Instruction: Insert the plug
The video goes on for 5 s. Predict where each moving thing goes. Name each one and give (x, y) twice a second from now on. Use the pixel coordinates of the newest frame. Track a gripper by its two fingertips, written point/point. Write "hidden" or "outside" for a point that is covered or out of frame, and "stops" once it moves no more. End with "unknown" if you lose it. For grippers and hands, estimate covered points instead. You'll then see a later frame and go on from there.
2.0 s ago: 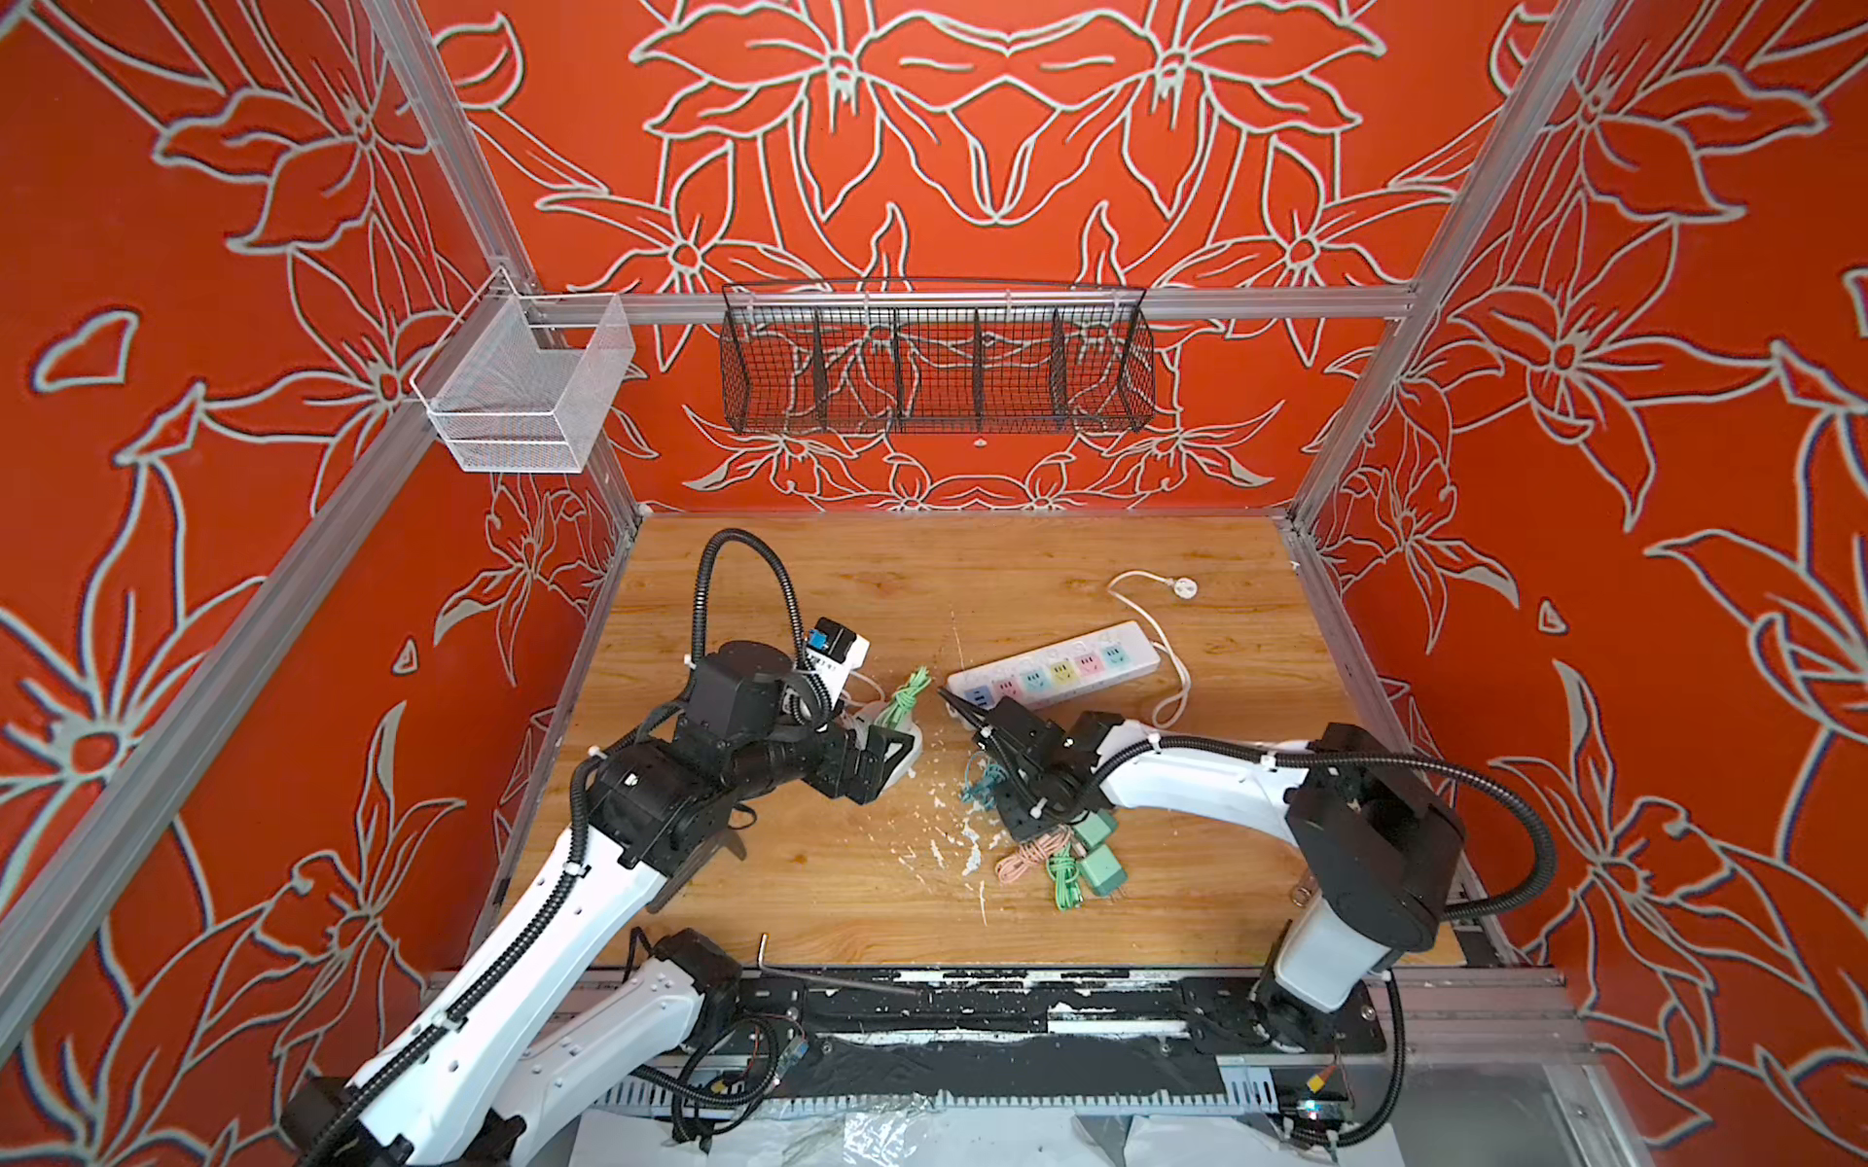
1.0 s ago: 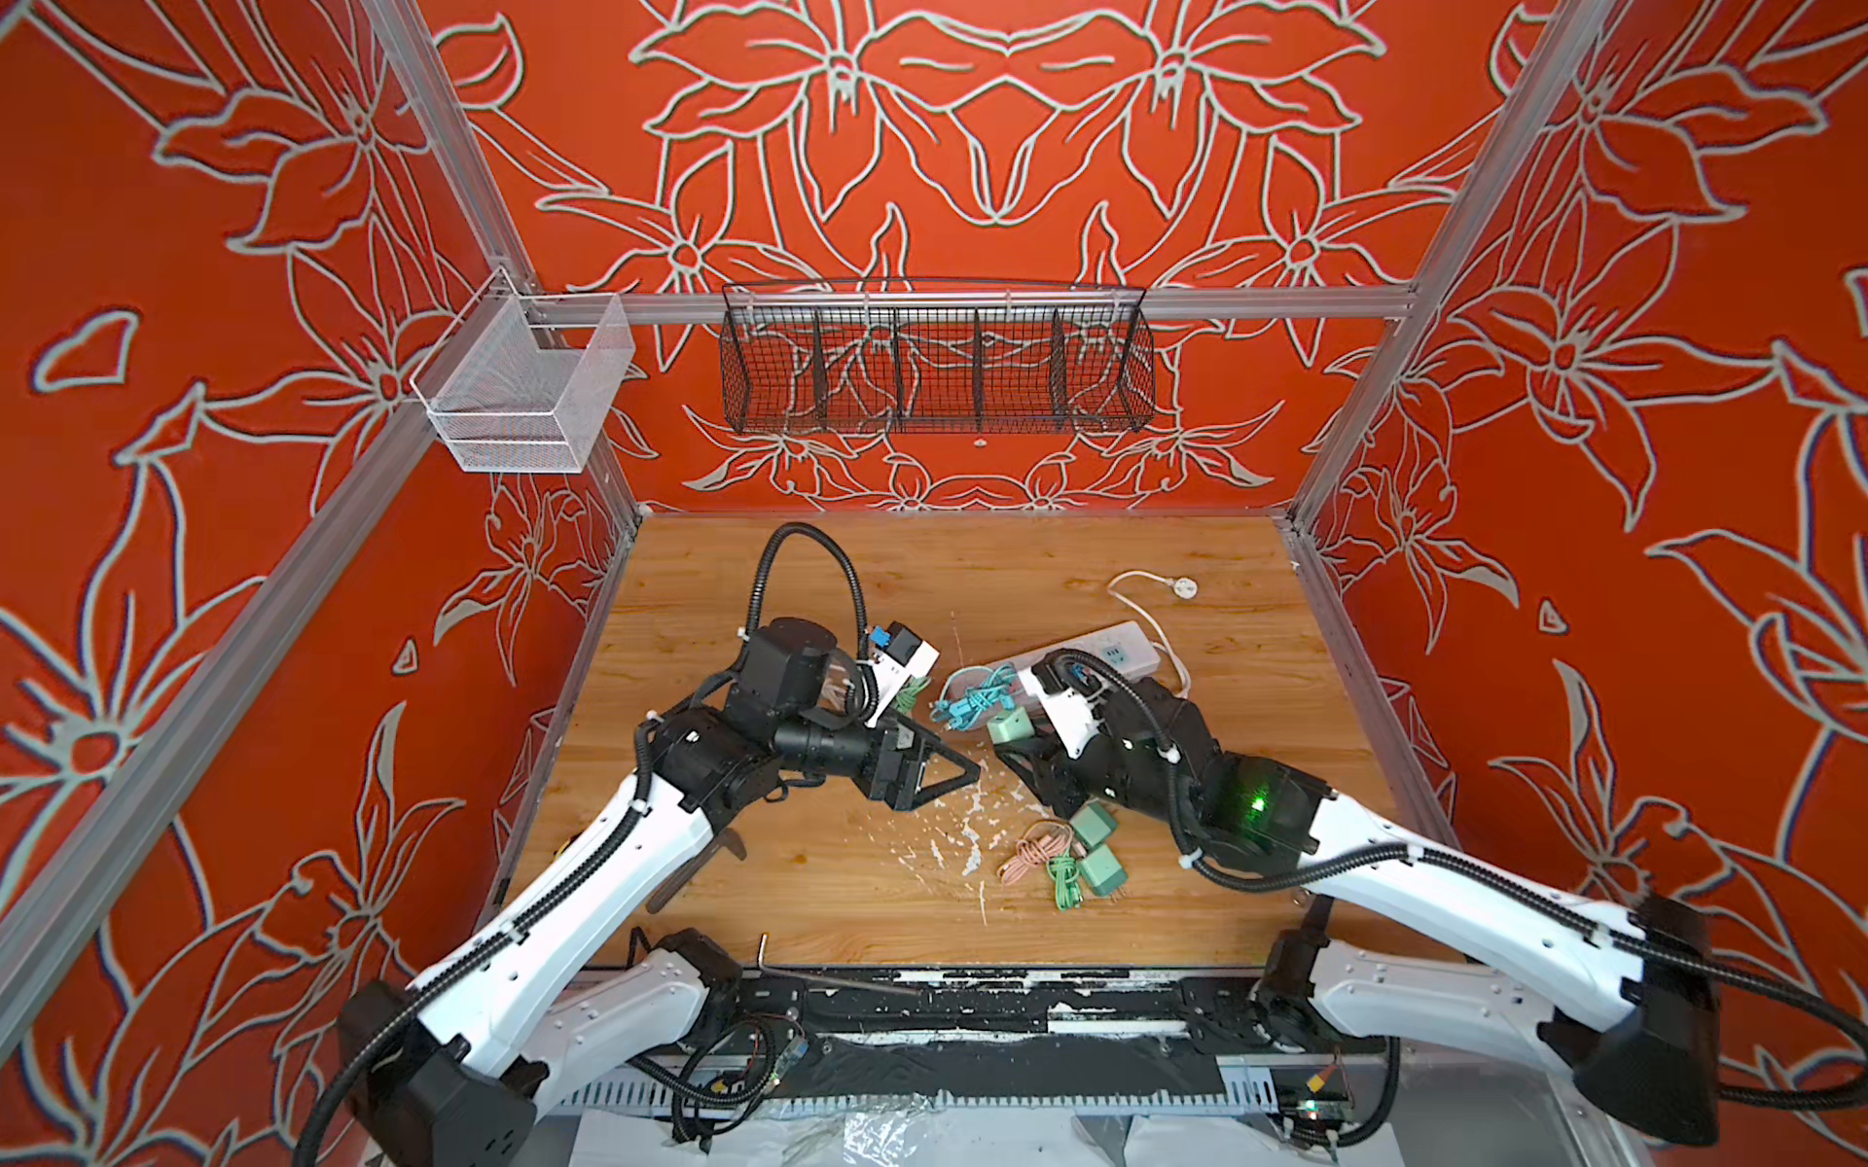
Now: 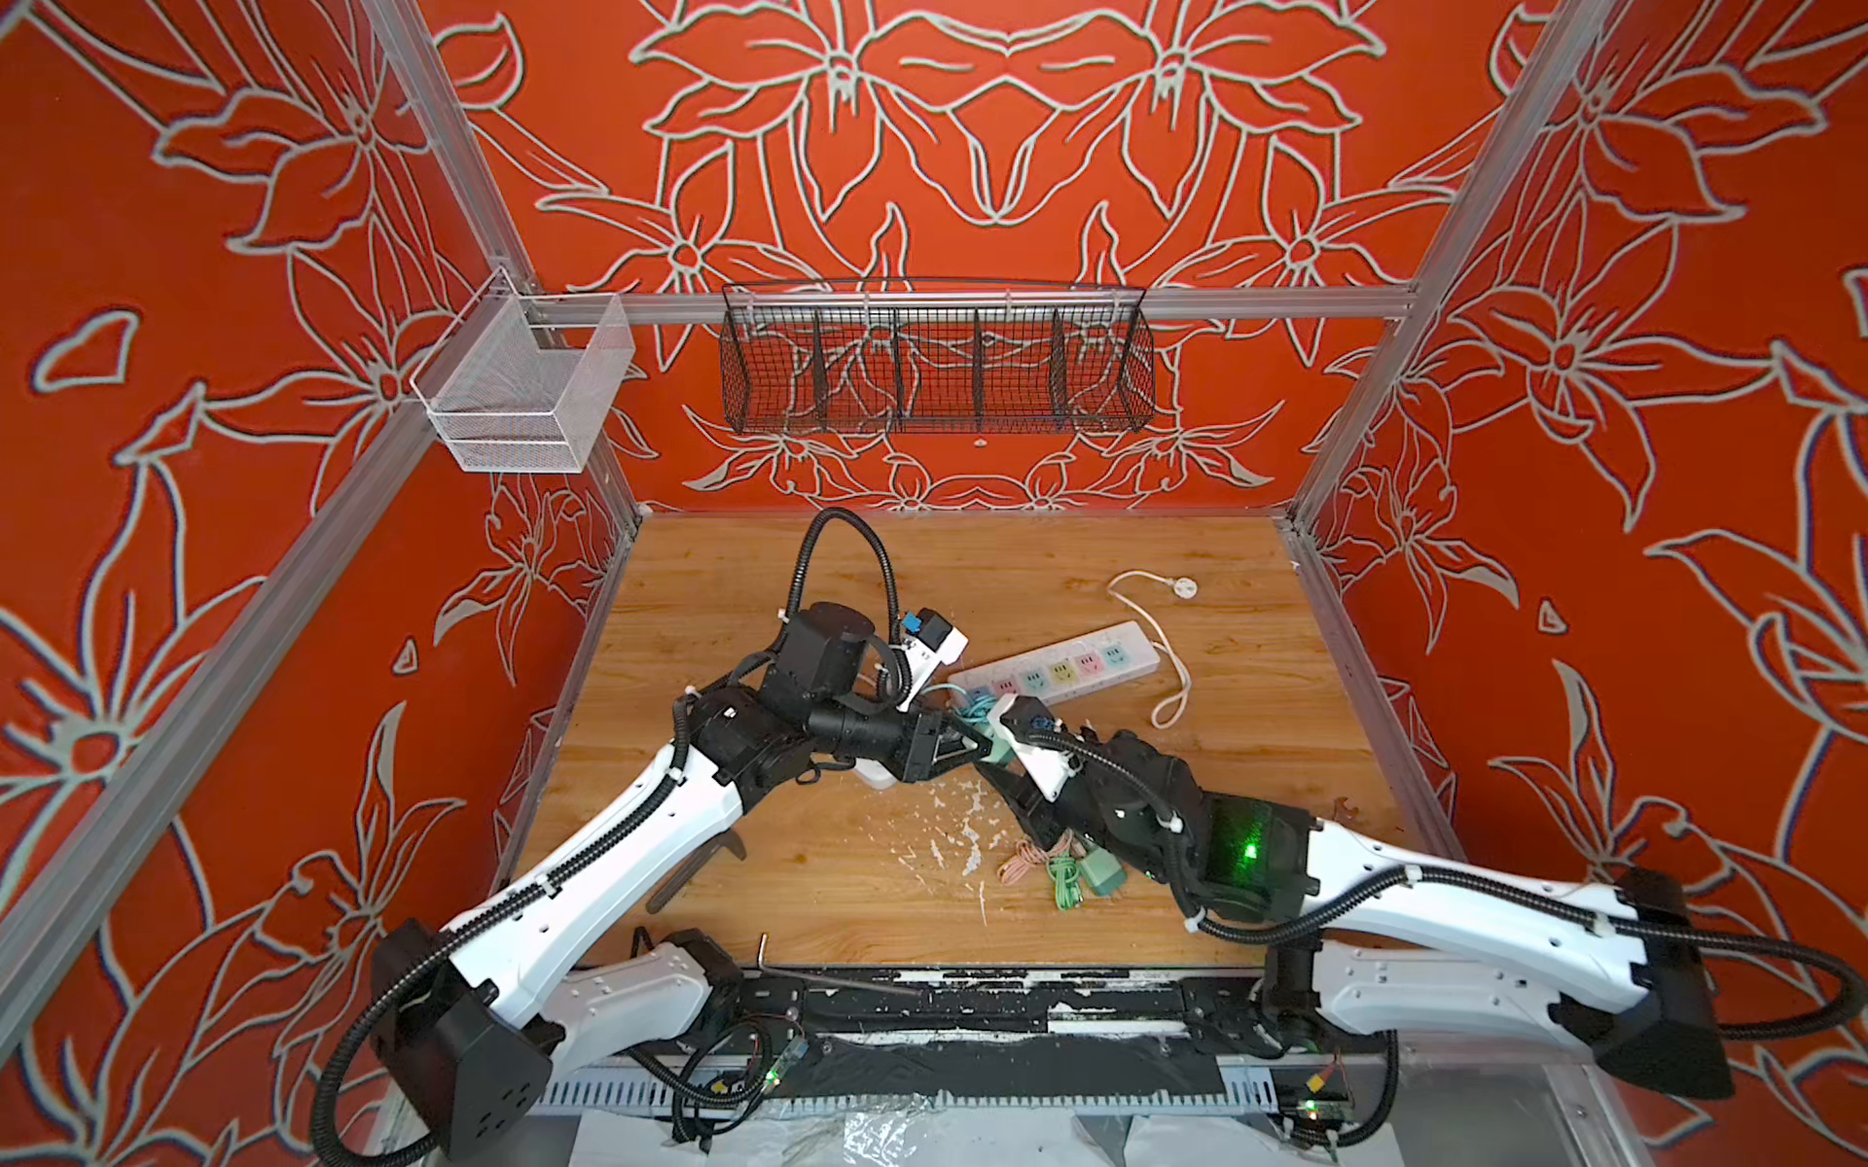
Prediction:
green charger with teal cable: (989, 729) (992, 690) (991, 655) (989, 630) (990, 644) (995, 659) stops
robot's left gripper: (974, 739)/(986, 747) (976, 706)/(990, 717) (986, 614)/(999, 623) (983, 626)/(994, 637) (985, 645)/(997, 656) (995, 658)/(1006, 669) stops
robot's right gripper: (974, 764)/(1000, 733) (990, 774)/(1046, 718) (1066, 767)/(1136, 737) (1090, 777)/(1163, 756) (1087, 795)/(1160, 774) stops

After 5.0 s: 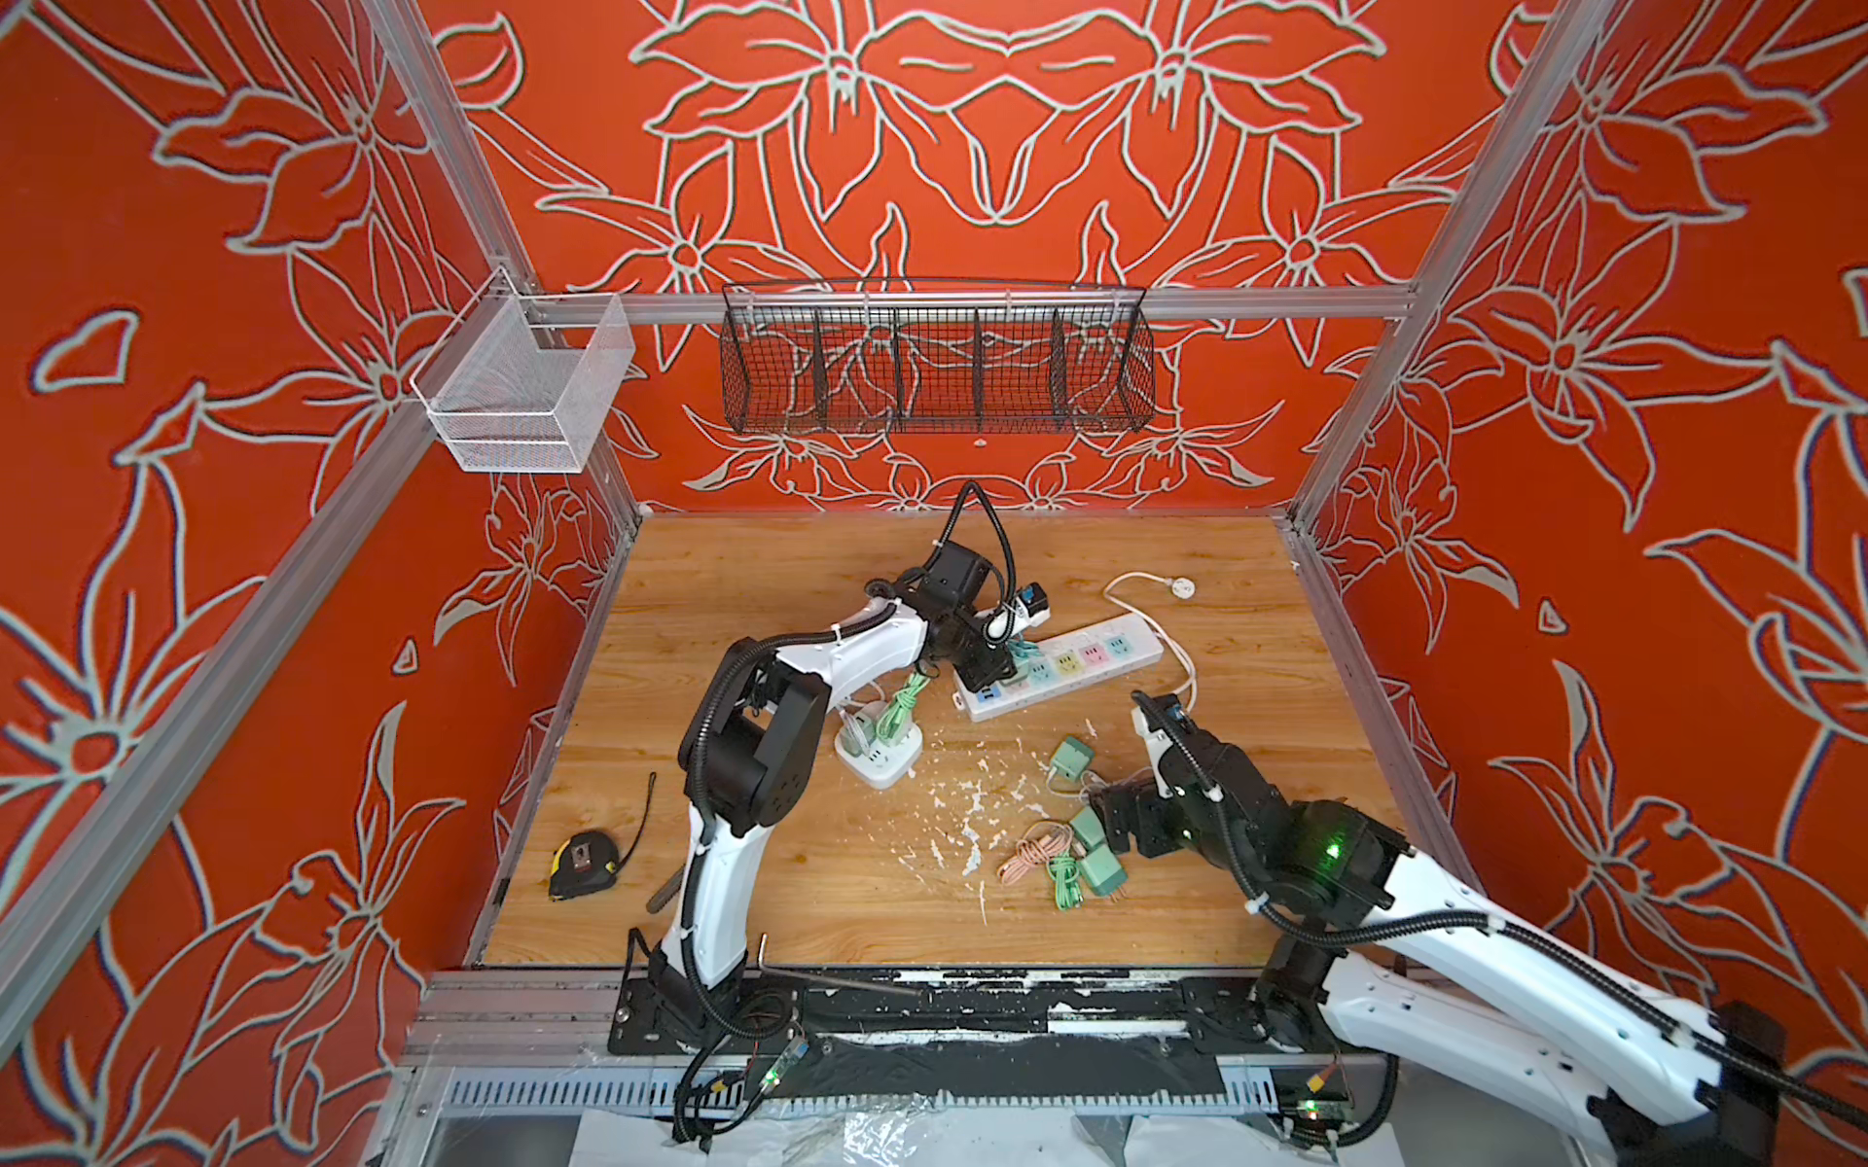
green charger with white cable: (1071, 759) (1071, 759) (1071, 759) (1071, 759) (1071, 759) hidden hidden hidden hidden (1010, 738) (1003, 747)
robot's left gripper: (1002, 657)/(1011, 670) (997, 657)/(1007, 670) (976, 659)/(986, 671) (950, 630)/(982, 657) (923, 581)/(980, 615) (881, 654)/(942, 687) (855, 665)/(919, 703) (856, 664)/(919, 703) (872, 676)/(931, 713) (910, 693)/(960, 725) (941, 724)/(977, 748)
robot's right gripper: (1094, 795)/(1166, 776) (1094, 795)/(1166, 776) (1086, 797)/(1157, 778) (1071, 795)/(1144, 782) (1061, 778)/(1131, 772) (1033, 772)/(1097, 767) (1012, 762)/(1069, 757) (1024, 766)/(1056, 761) (1009, 761)/(1037, 749) (996, 764)/(1018, 738) (991, 775)/(1008, 741)

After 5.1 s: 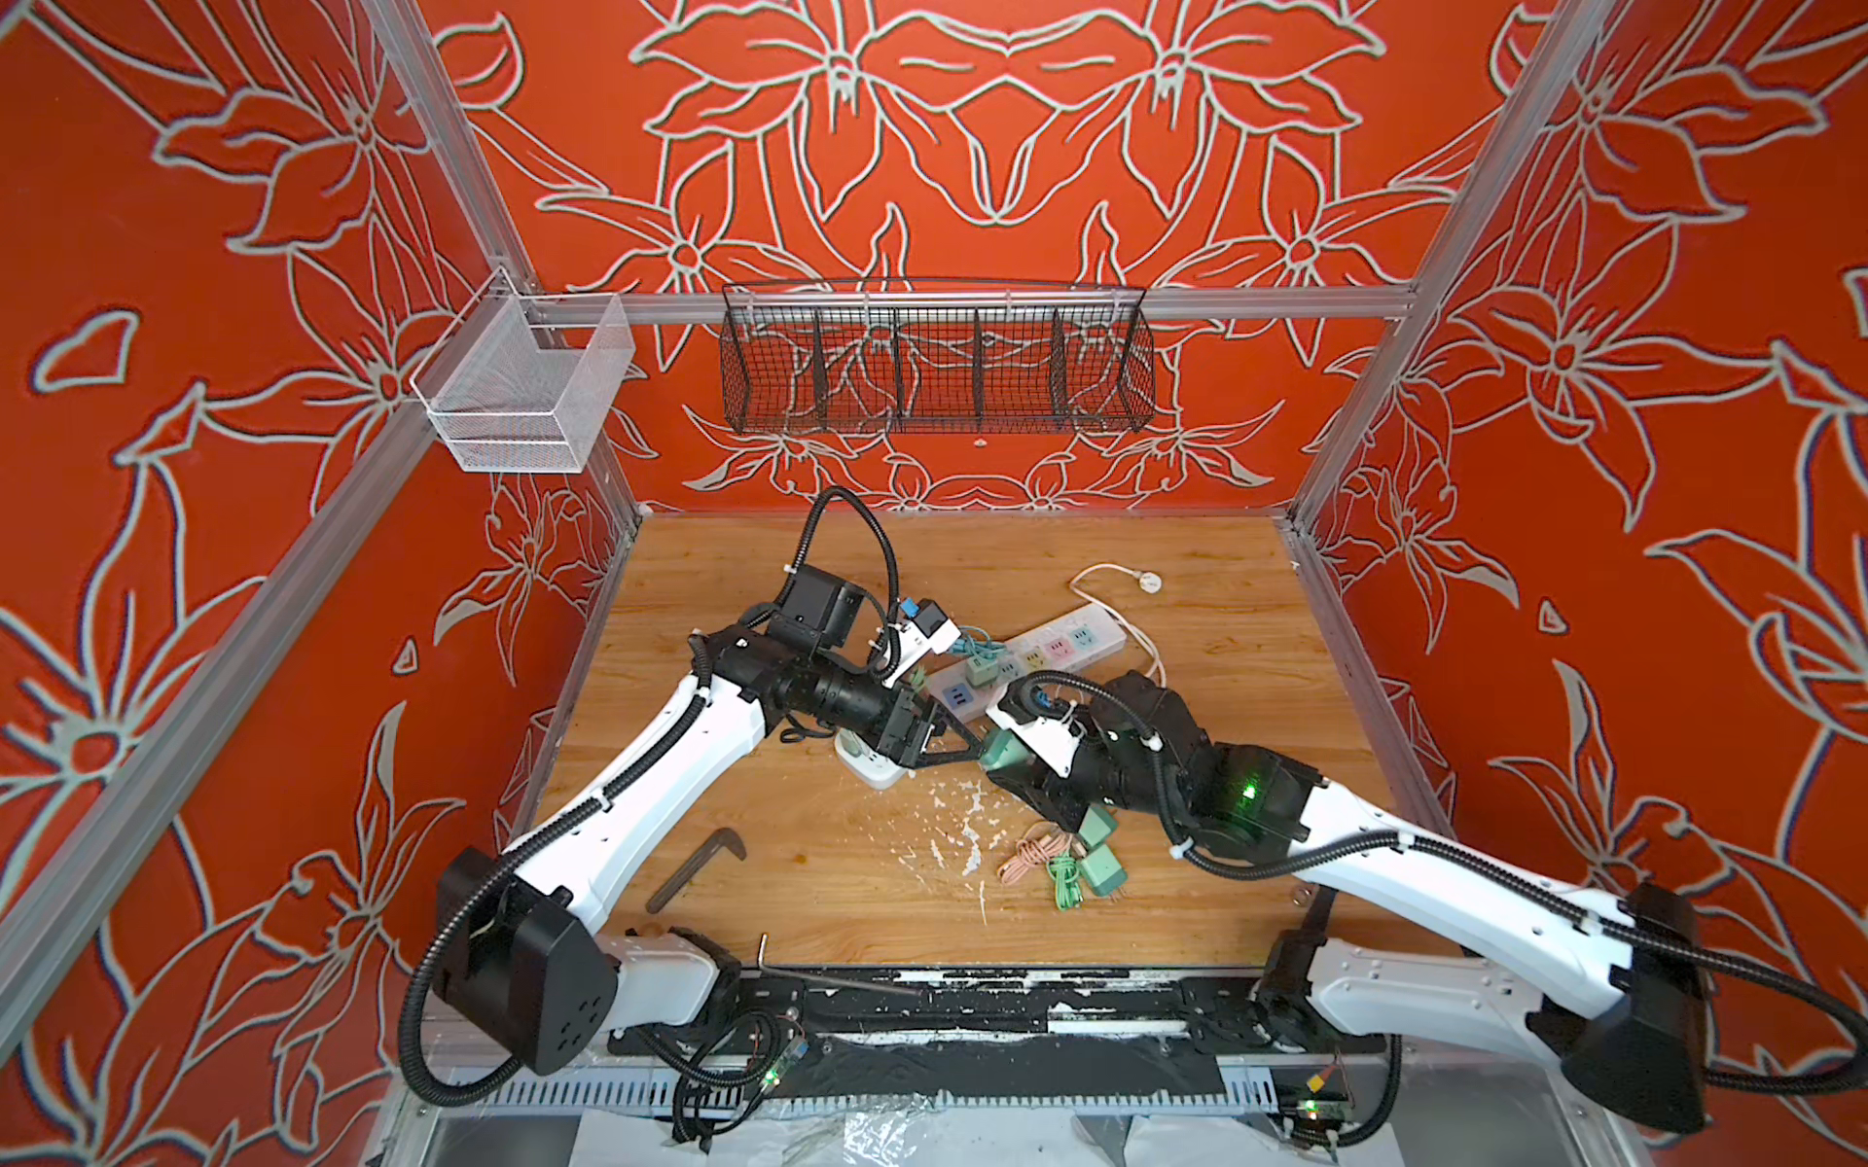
green charger with white cable: (1001, 750) (998, 759) (995, 758) (993, 751) (996, 731) (996, 685) (986, 661) (985, 669) stops
robot's left gripper: (945, 729)/(978, 752) (962, 749)/(983, 762) (971, 759)/(985, 766) (977, 760)/(987, 763) (985, 742)/(995, 746) (976, 685)/(985, 691) (964, 663)/(971, 671) (965, 679)/(968, 688) stops
robot's right gripper: (989, 776)/(1005, 743) (981, 782)/(997, 746) (977, 780)/(994, 744) (978, 776)/(996, 740) (977, 773)/(1007, 720) (1011, 774)/(1060, 707) (1028, 727)/(1068, 700) (1005, 709)/(1024, 687) (995, 690)/(1000, 675) stops

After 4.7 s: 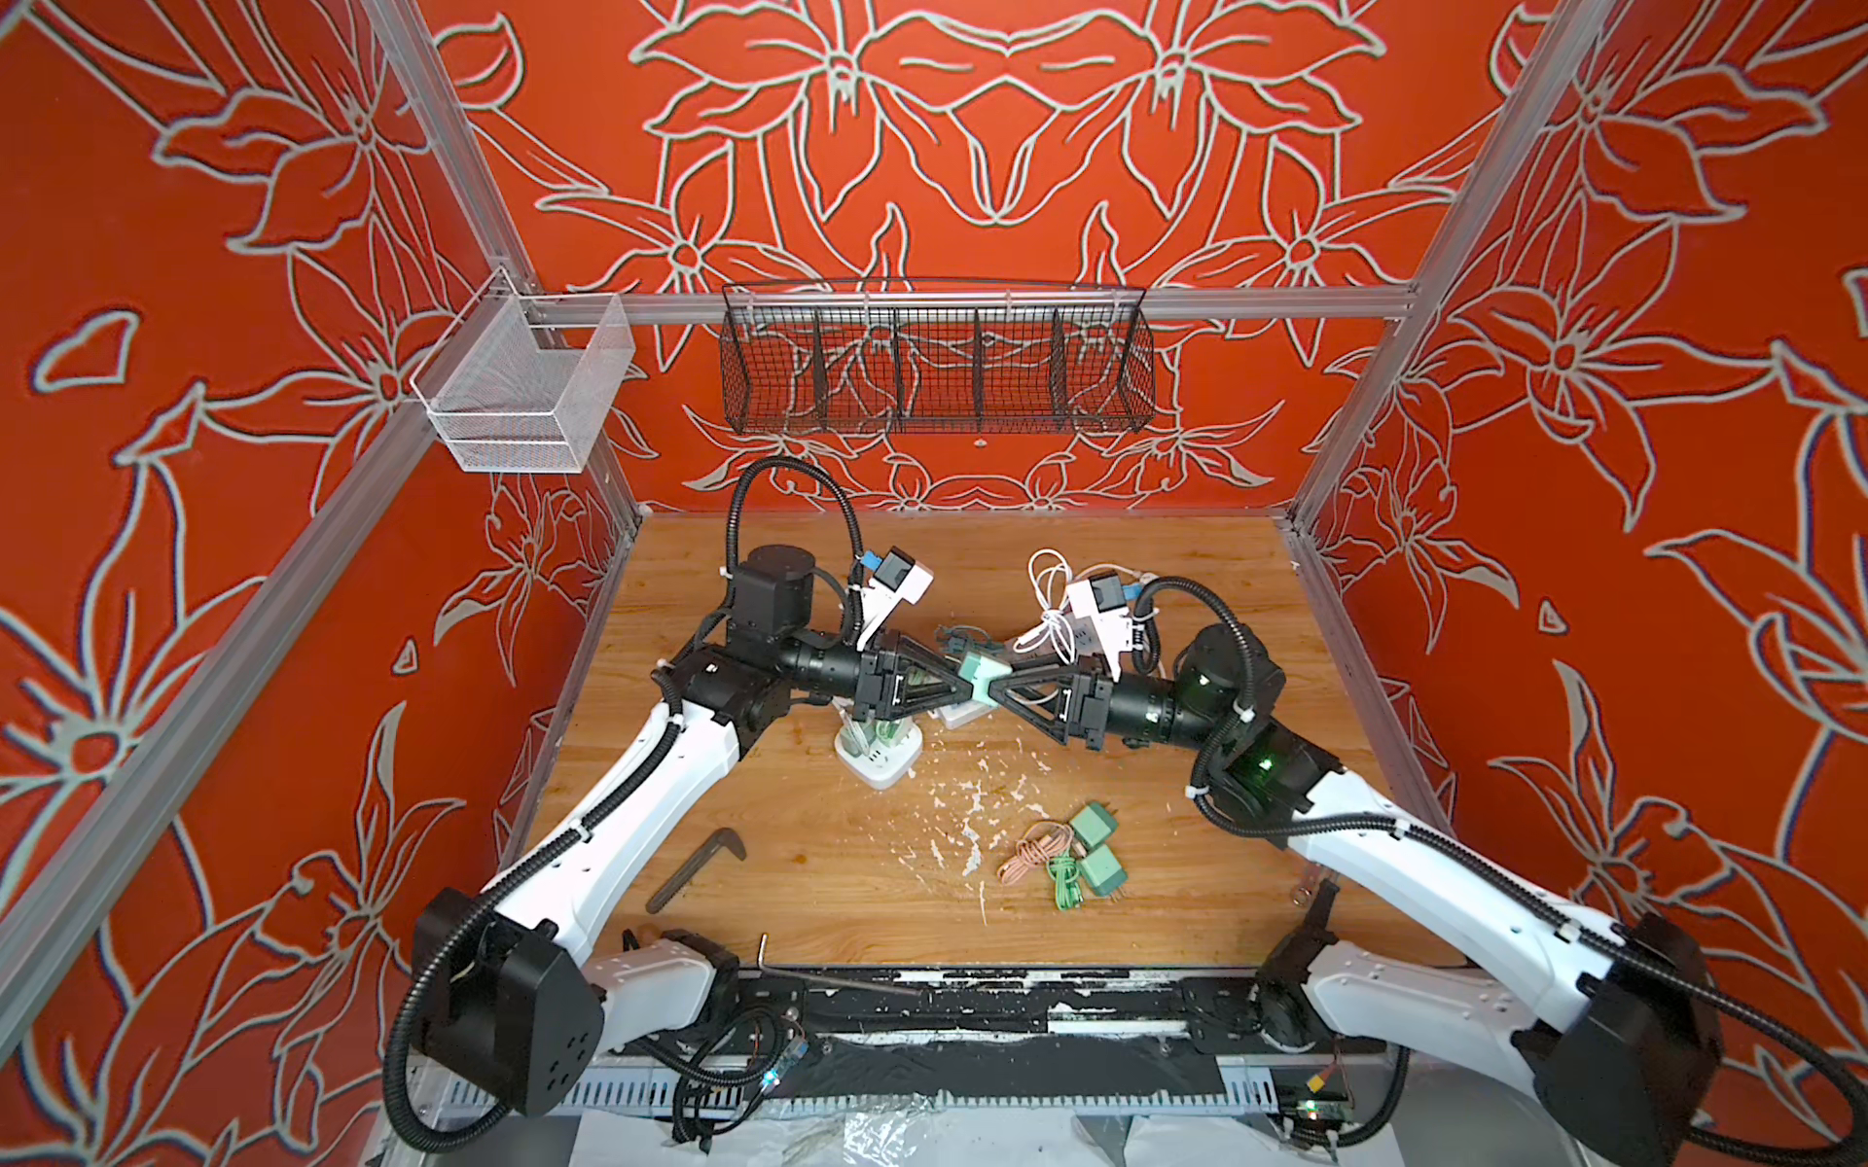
green charger with white cable: (984, 677) (981, 677) (981, 677) (999, 701) (1012, 725) (1010, 747) (1006, 774) (1001, 778) (998, 774) (989, 770) (975, 729)
robot's left gripper: (968, 682)/(968, 692) (968, 681)/(969, 691) (968, 684)/(968, 693) (956, 666)/(961, 689) (954, 705)/(953, 711) (944, 729)/(963, 773) (979, 733)/(985, 811) (984, 755)/(985, 810) (987, 759)/(987, 804) (984, 772)/(984, 794) (968, 730)/(976, 751)
robot's right gripper: (991, 688)/(996, 674) (988, 680)/(994, 669) (988, 676)/(991, 668) (996, 690)/(1002, 678) (1020, 725)/(1025, 703) (1020, 749)/(1020, 728) (1007, 783)/(1003, 761) (1005, 783)/(1002, 760) (999, 784)/(995, 761) (992, 779)/(989, 756) (1006, 756)/(1020, 696)

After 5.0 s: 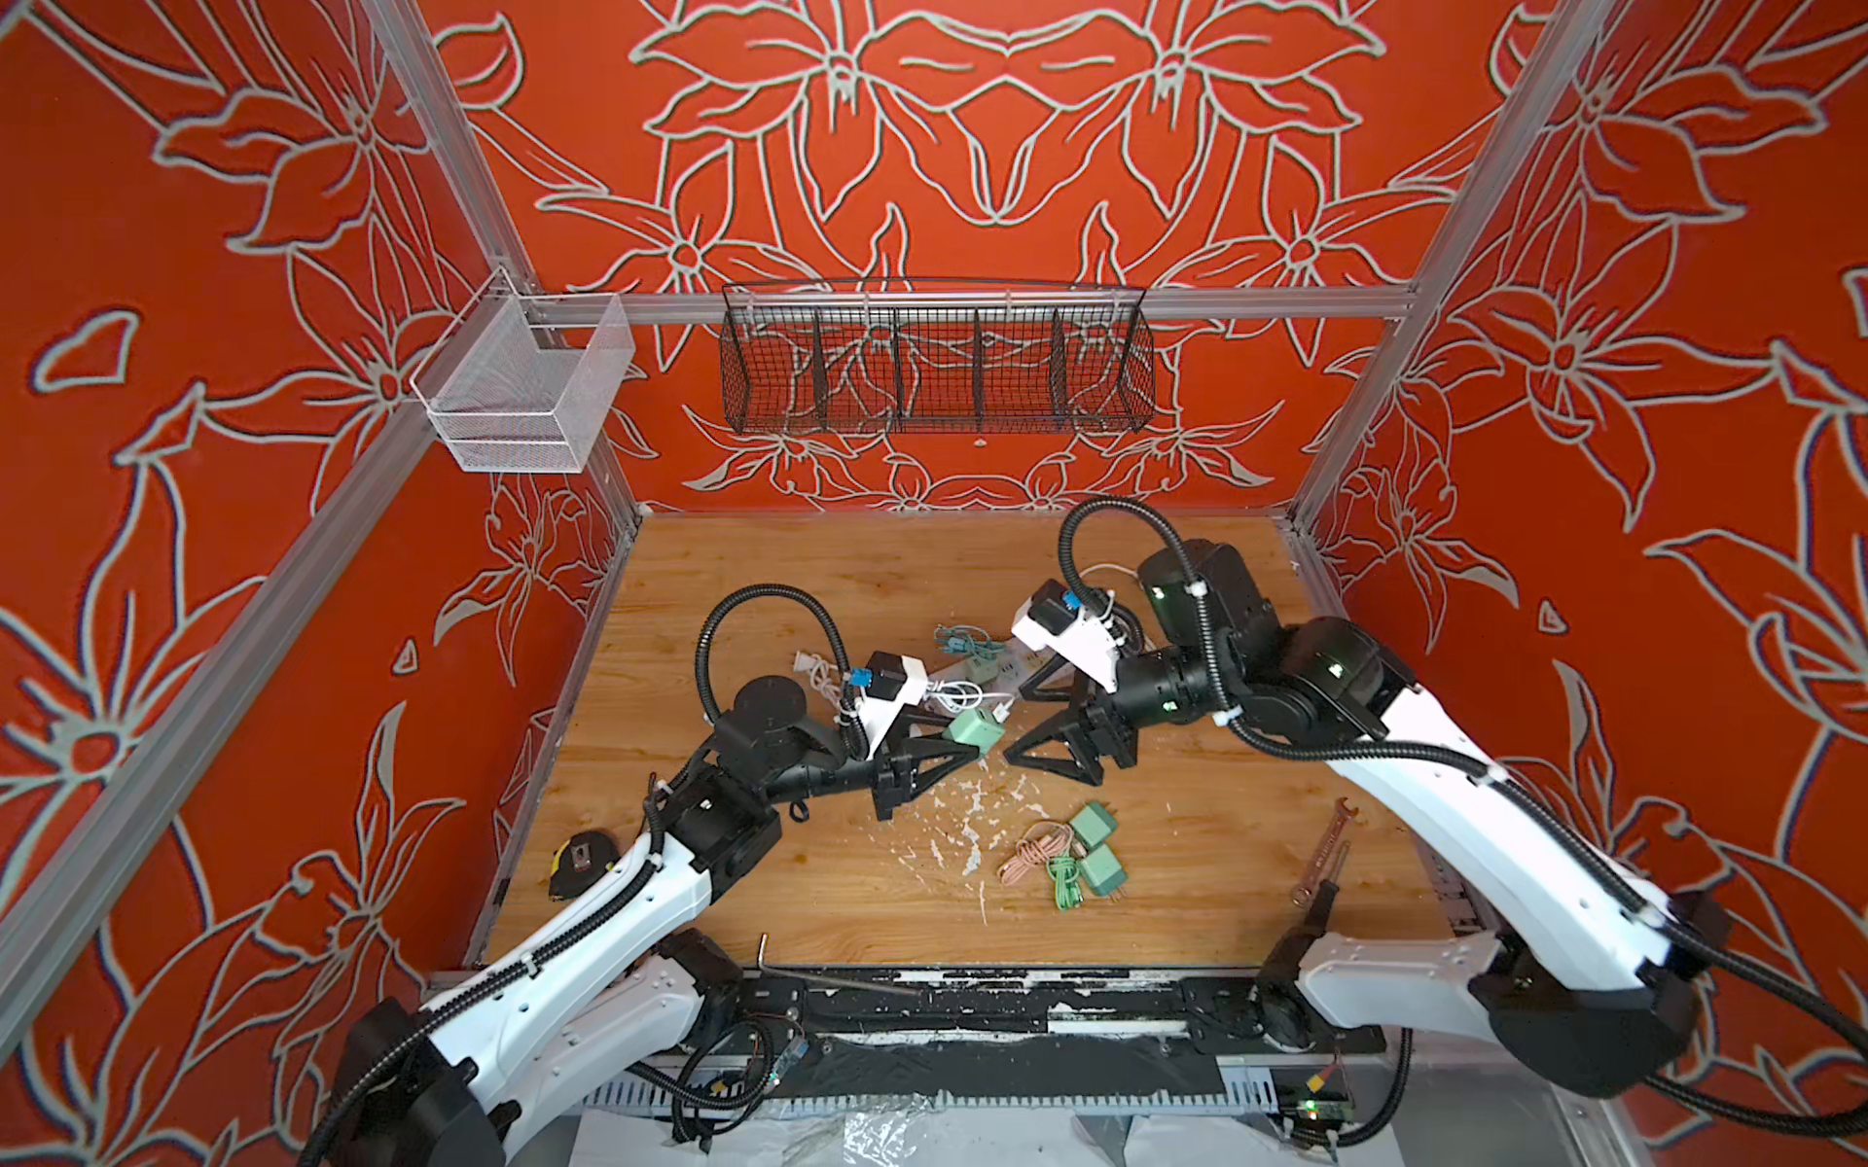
green charger with white cable: (975, 729) (940, 683) (916, 673) (910, 676) (909, 681) (908, 686) (912, 681) (933, 659) (954, 637) (966, 624) hidden
robot's left gripper: (968, 730)/(975, 751) (935, 682)/(949, 700) (914, 669)/(930, 685) (910, 668)/(927, 684) (913, 674)/(929, 692) (910, 680)/(926, 698) (911, 681)/(927, 699) (910, 683)/(926, 701) (875, 671)/(933, 730) (826, 700)/(889, 756) (822, 717)/(885, 773)
robot's right gripper: (1006, 755)/(1021, 696) (971, 680)/(1015, 665) (930, 660)/(971, 652) (909, 650)/(940, 643) (903, 658)/(931, 649) (916, 687)/(952, 676) (908, 682)/(942, 674) (909, 684)/(934, 678) (944, 647)/(971, 639) (966, 625)/(994, 613) (981, 609)/(1009, 599)

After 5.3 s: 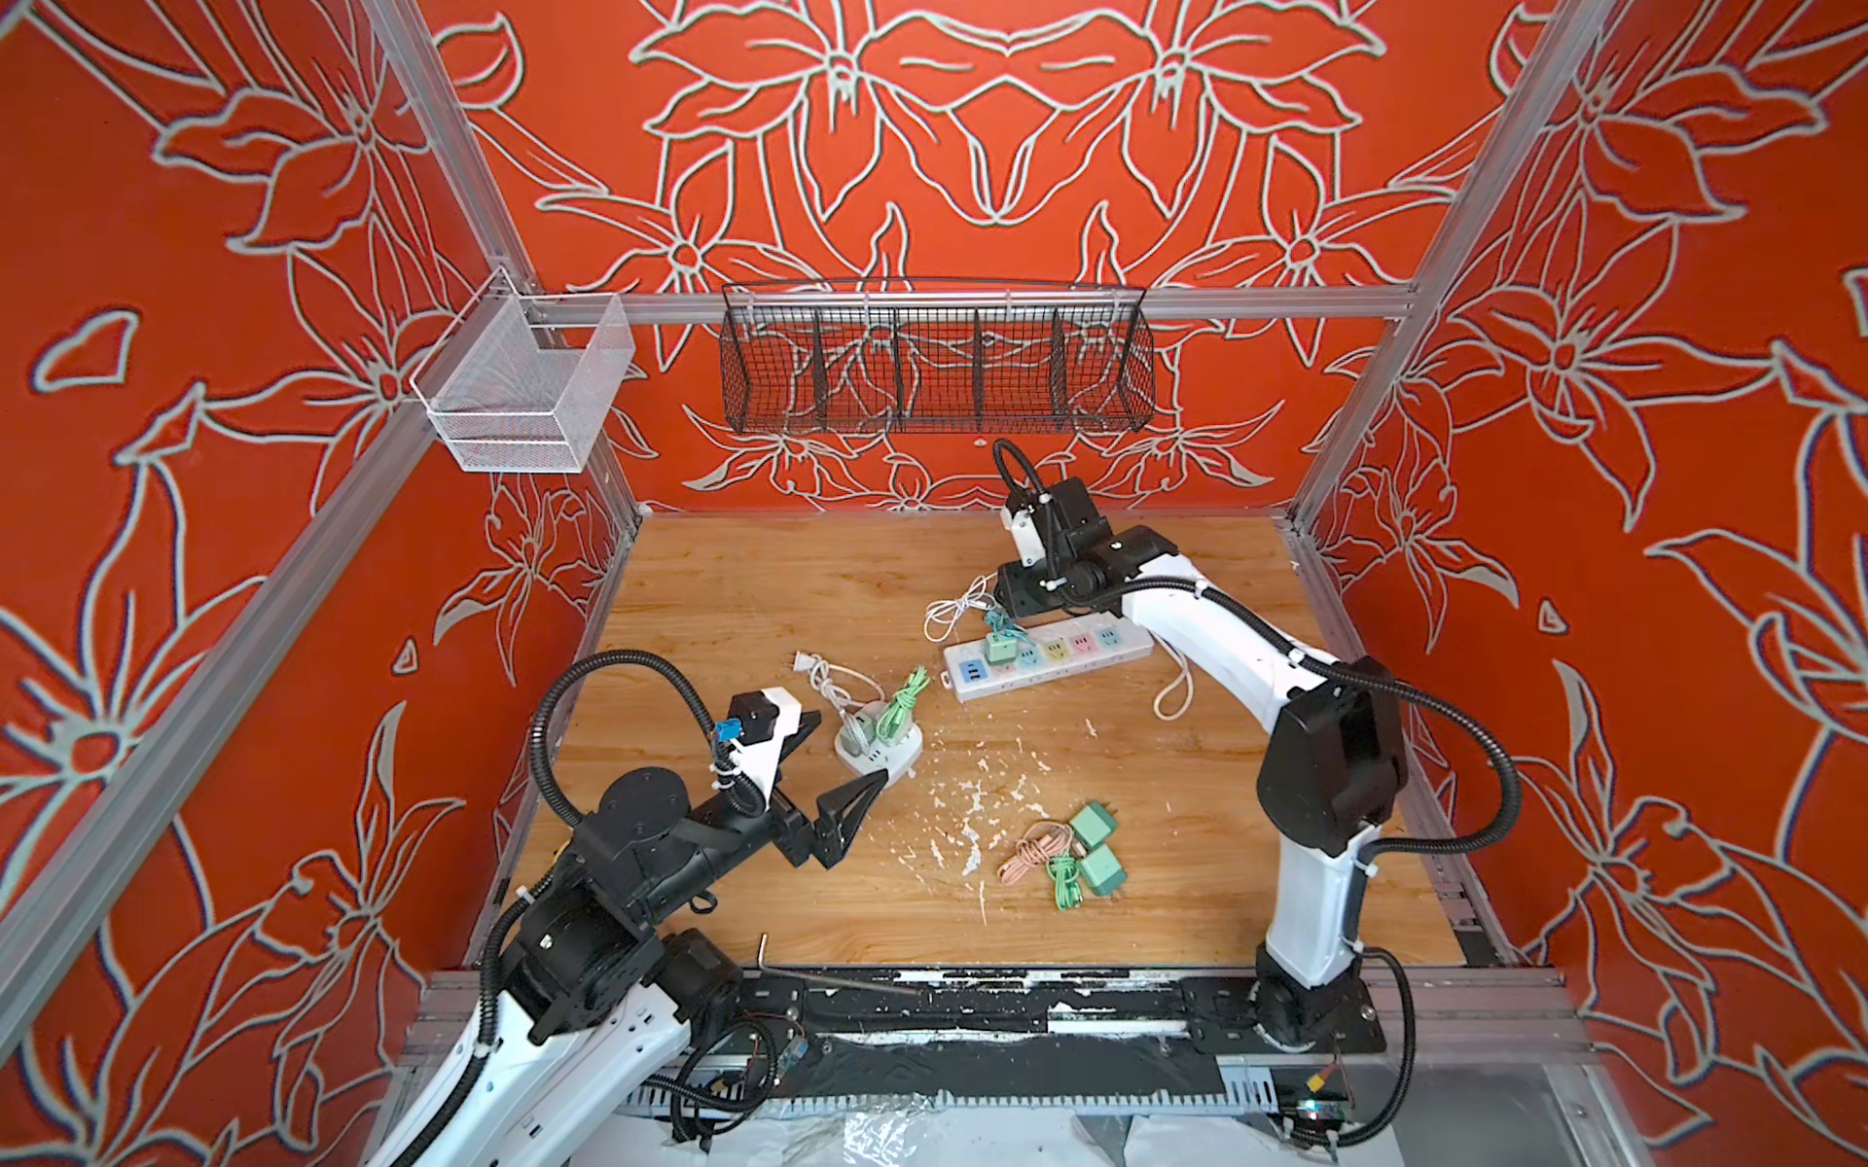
robot's right gripper: (1000, 593)/(1028, 587) (1014, 570)/(1040, 568) (1037, 599)/(1065, 597) (1049, 622)/(1077, 619) (1048, 634)/(1075, 629) (1043, 633)/(1070, 626) (1040, 648)/(1067, 641) (1039, 642)/(1067, 635) (1048, 633)/(1075, 626) stops

